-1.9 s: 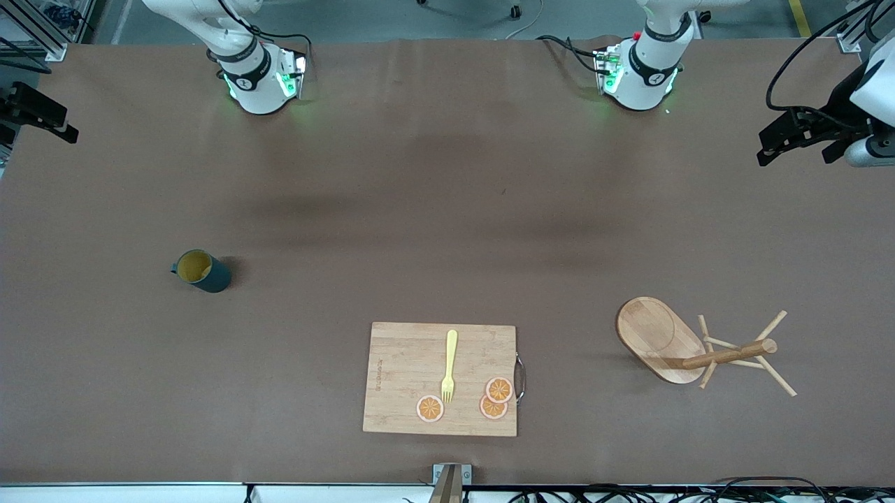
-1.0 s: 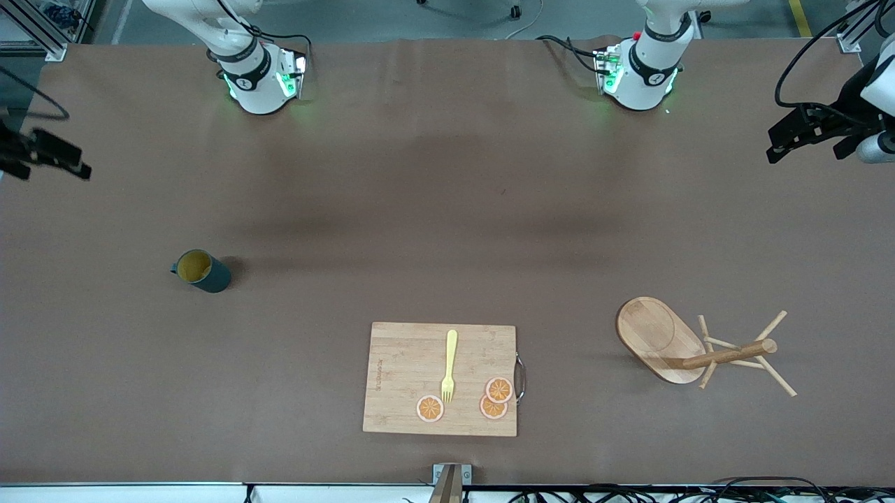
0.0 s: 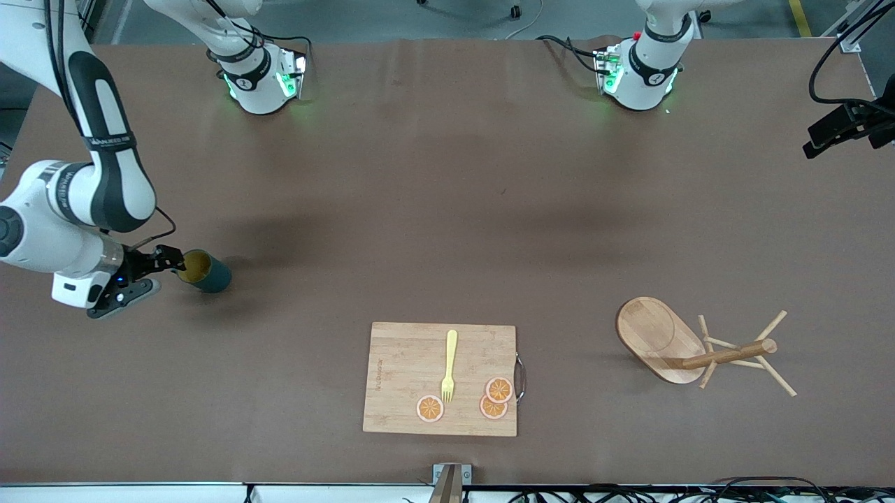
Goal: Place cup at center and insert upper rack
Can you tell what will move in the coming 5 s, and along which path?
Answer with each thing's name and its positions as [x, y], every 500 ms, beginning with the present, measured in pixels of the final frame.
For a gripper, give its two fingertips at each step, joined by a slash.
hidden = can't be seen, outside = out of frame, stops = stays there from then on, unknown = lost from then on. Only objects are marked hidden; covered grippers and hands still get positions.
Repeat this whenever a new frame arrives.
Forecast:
teal cup: [203, 271] [205, 271] [274, 249] [343, 228] [418, 204] [468, 204] [473, 210] stops
robot's left gripper: [809, 153]/[870, 144] [803, 155]/[864, 146] [803, 157]/[864, 148] [808, 158]/[868, 148] [802, 187]/[860, 178] [786, 220]/[840, 211] [743, 230]/[795, 221] [629, 206]/[679, 192] [526, 180]/[568, 157] [457, 182]/[485, 154] [439, 193]/[461, 166]
robot's right gripper: [143, 286]/[179, 267] [170, 283]/[196, 269] [194, 274]/[196, 273] [289, 243]/[291, 243] [400, 198]/[402, 198] [452, 198]/[453, 198] [449, 207]/[466, 211] [398, 206]/[439, 210] [238, 236]/[285, 235] [116, 244]/[164, 238] [70, 224]/[121, 225]

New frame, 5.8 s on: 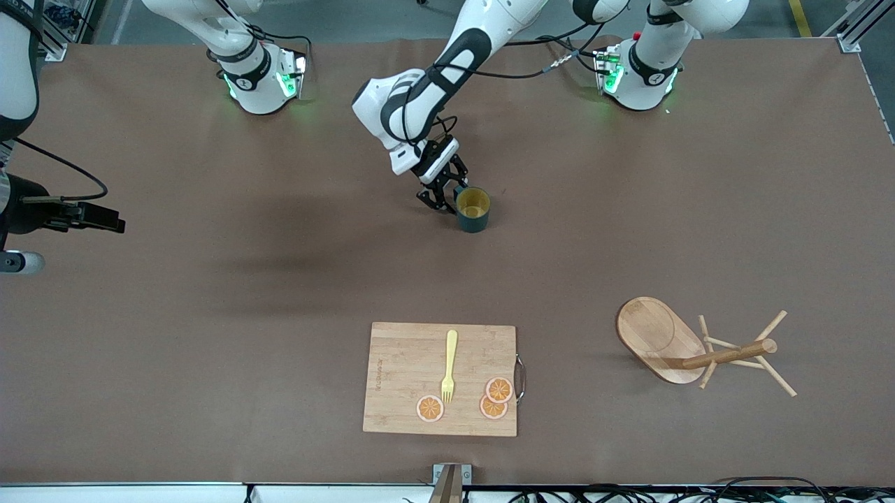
teal cup: [473, 210] [473, 210] [473, 212] [493, 227] [565, 260] [630, 291] [667, 310] [688, 329] [682, 347] [691, 341] [705, 339]
robot's left gripper: [454, 211]/[469, 192] [456, 204]/[469, 188] [462, 203]/[467, 198] [468, 212]/[473, 205] [544, 241]/[549, 233] [614, 273]/[616, 263] [668, 295]/[668, 284] [691, 314]/[689, 302] [689, 339]/[686, 327] [689, 331]/[686, 319] [709, 329]/[707, 318]
robot's right gripper: [68, 226]/[120, 227] [51, 206]/[107, 202] [43, 186]/[100, 182] [33, 163]/[90, 160] [12, 142]/[72, 140] [27, 143]/[85, 139] stops

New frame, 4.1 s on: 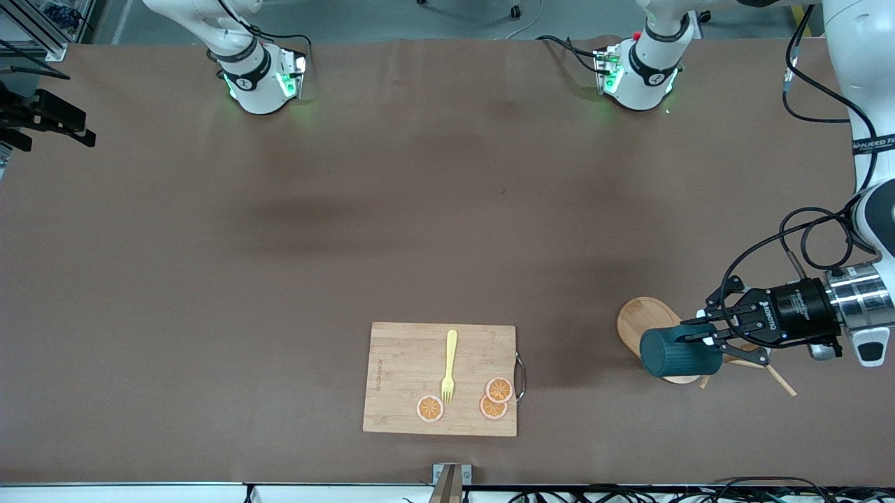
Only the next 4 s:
teal cup: [681, 349] [694, 339] [708, 339] [712, 340] [710, 344] stops
robot's left gripper: [687, 340]/[683, 328] [698, 329]/[695, 318] [713, 330]/[711, 319] [722, 329]/[720, 318] [728, 344]/[719, 304] [770, 318]/[755, 265] [749, 240]/[769, 199] [768, 194]/[819, 172] [755, 157]/[811, 147]

